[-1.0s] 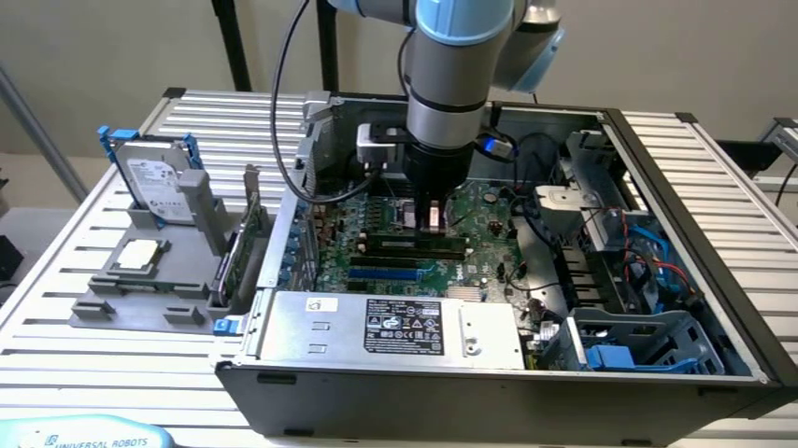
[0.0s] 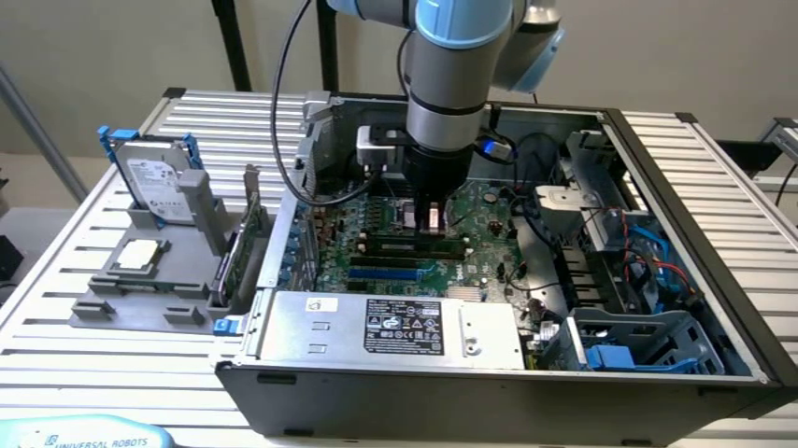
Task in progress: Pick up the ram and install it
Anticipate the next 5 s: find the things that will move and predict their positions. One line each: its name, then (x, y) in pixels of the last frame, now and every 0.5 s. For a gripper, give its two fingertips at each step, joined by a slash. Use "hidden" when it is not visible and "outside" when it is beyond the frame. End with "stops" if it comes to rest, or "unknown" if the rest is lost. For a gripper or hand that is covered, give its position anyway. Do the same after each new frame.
gripper: (420, 243)/(421, 248) (420, 239)/(421, 249) (421, 232)/(422, 242) (422, 228)/(423, 237) stops

